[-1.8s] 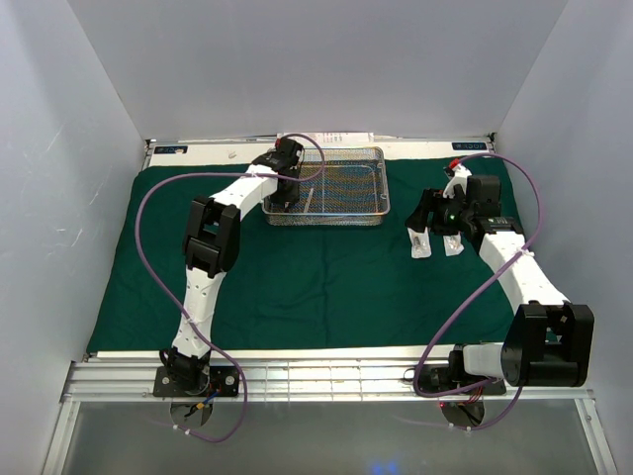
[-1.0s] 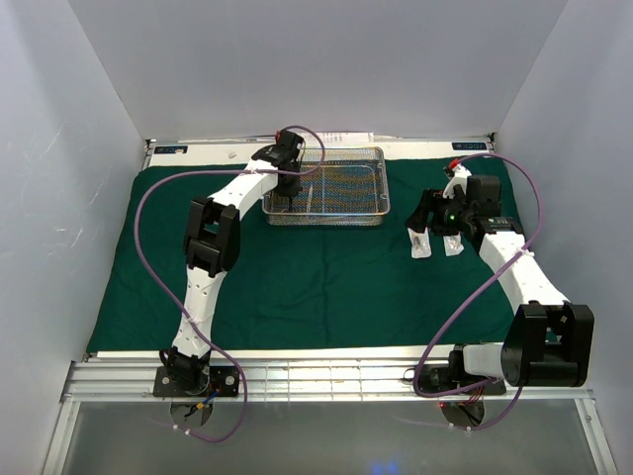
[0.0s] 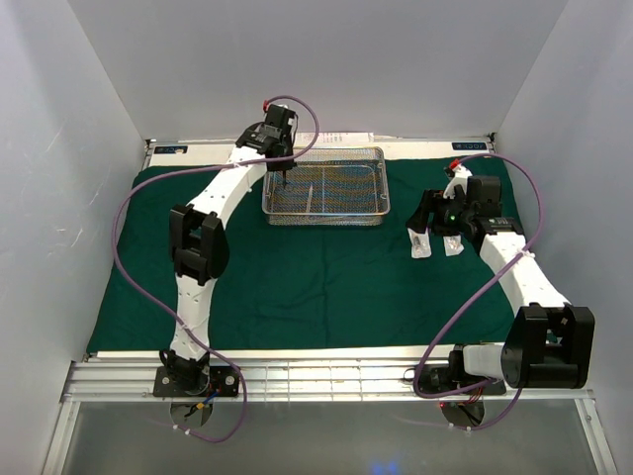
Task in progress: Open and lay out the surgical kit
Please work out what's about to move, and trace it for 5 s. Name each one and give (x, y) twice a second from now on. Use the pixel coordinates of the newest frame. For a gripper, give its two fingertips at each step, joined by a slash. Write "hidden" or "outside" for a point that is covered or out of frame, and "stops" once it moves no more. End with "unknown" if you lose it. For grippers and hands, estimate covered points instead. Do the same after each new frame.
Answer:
steel scissors: (284, 178) (258, 216) (246, 269) stops
robot's left gripper: (283, 168)/(286, 167) (257, 208)/(260, 208) (245, 263)/(248, 262) (247, 262)/(250, 262) (248, 265)/(251, 264) (236, 266)/(256, 264) (238, 199)/(272, 192) (279, 185)/(302, 182) (299, 201)/(317, 201) (304, 201)/(313, 201) (309, 201)/(311, 201)

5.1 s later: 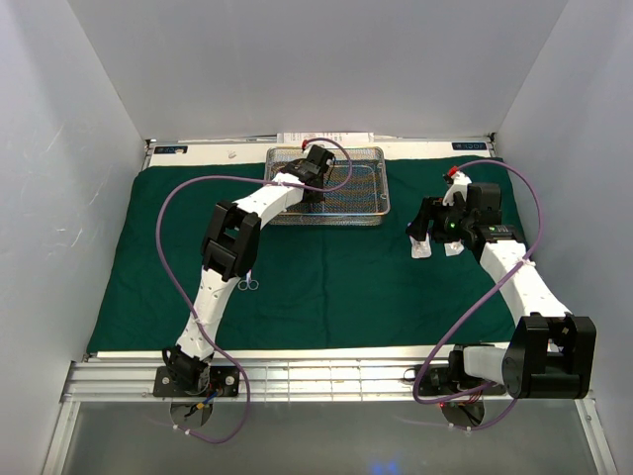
steel scissors: (310, 203) (299, 199) (290, 181) (272, 208) (275, 261) (278, 265) stops
robot's left gripper: (309, 200)/(311, 200) (297, 192)/(300, 192) (292, 152)/(295, 152) (269, 205)/(272, 204) (274, 253)/(277, 253) (277, 255)/(280, 255) (277, 260)/(280, 260) (277, 260)/(280, 260) (277, 261)/(280, 261) (268, 262)/(284, 261) (273, 227)/(303, 227)

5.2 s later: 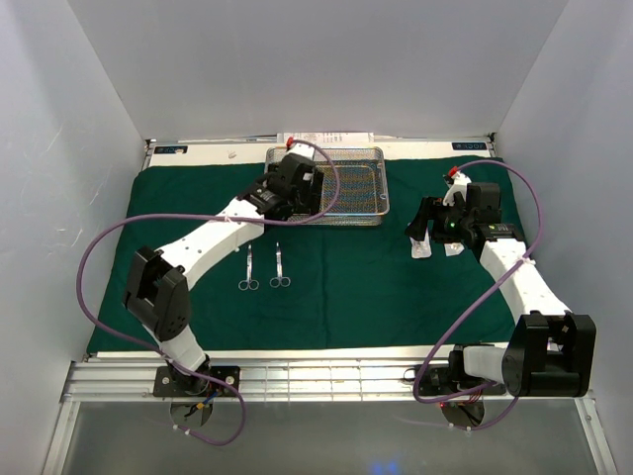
steel tweezers: hidden hidden hidden hidden (277, 194) (278, 193) (278, 188) (283, 187) (315, 219) (330, 251) (335, 269)
robot's left gripper: (281, 198)/(311, 202) (283, 180)/(302, 182) (272, 181)/(281, 182) (272, 183)/(282, 184) (272, 185)/(283, 185) (281, 185)/(282, 185) (282, 183)/(283, 183) (286, 170)/(286, 170) (317, 189)/(317, 189) (332, 246)/(333, 246) (334, 259)/(335, 259)
robot's right gripper: (407, 229)/(430, 230) (406, 229)/(429, 229) (405, 230)/(427, 231) (405, 232)/(427, 232) (405, 232)/(427, 232) (405, 234)/(427, 234) (405, 234)/(427, 234) (407, 233)/(430, 233) (419, 223)/(449, 226) (419, 237)/(450, 240) (418, 249)/(450, 251)

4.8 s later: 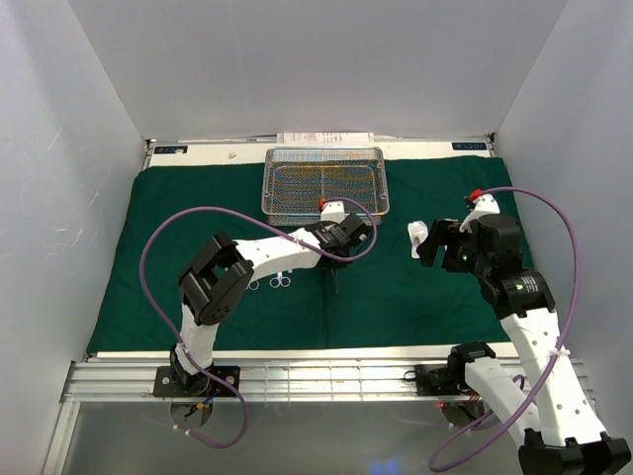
robot's left gripper: (335, 260)/(336, 260) (338, 251)/(339, 251) (338, 251)/(338, 251) (336, 252)/(337, 252) (335, 252)/(338, 252) (332, 253)/(339, 253) (332, 248)/(346, 248) (324, 257)/(336, 256) (327, 272)/(344, 273) (323, 280)/(336, 281) (323, 281)/(337, 282)
robot's right gripper: (419, 247)/(450, 249) (416, 255)/(448, 256) (416, 255)/(447, 257) (414, 259)/(445, 260) (414, 259)/(444, 261) (413, 261)/(444, 263) (413, 263)/(443, 265) (414, 264)/(444, 266) (413, 267)/(443, 267) stops

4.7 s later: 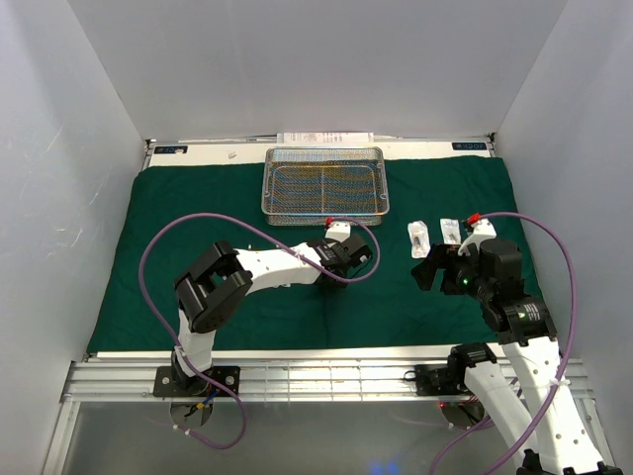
robot's left gripper: (323, 280)/(335, 281) (326, 273)/(348, 275) (327, 262)/(352, 261) (313, 221)/(338, 223) (322, 172)/(337, 182) (326, 198)/(335, 210) (331, 203)/(337, 214) (333, 202)/(336, 215) (336, 211)/(337, 223) (335, 205)/(338, 215) (331, 194)/(337, 205)
robot's right gripper: (413, 269)/(442, 270) (412, 269)/(442, 271) (412, 269)/(442, 271) (411, 272)/(440, 272) (404, 272)/(432, 271) (401, 268)/(429, 268) stops

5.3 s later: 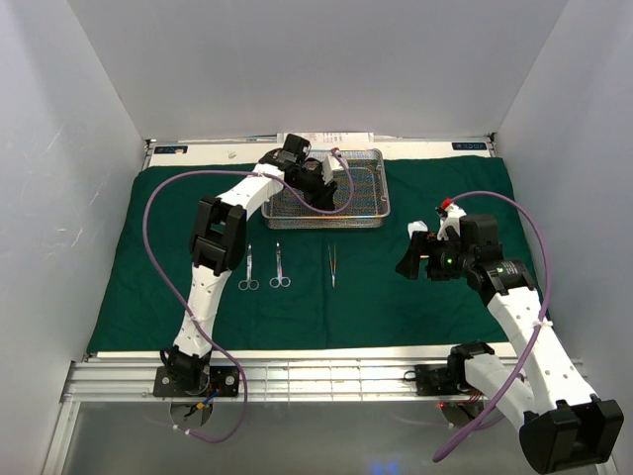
thin steel instrument: hidden hidden hidden hidden hidden hidden hidden (326, 199) (323, 196) (314, 186) (305, 175)
robot's left gripper: (332, 198)/(335, 210) (332, 206)/(333, 218) (333, 207)/(333, 219) (332, 213)/(331, 224) (332, 216)/(332, 217) (332, 208)/(332, 208) (328, 198)/(328, 198) (325, 195)/(327, 199) (324, 196)/(324, 196) (314, 182)/(314, 182) (309, 156)/(309, 156)

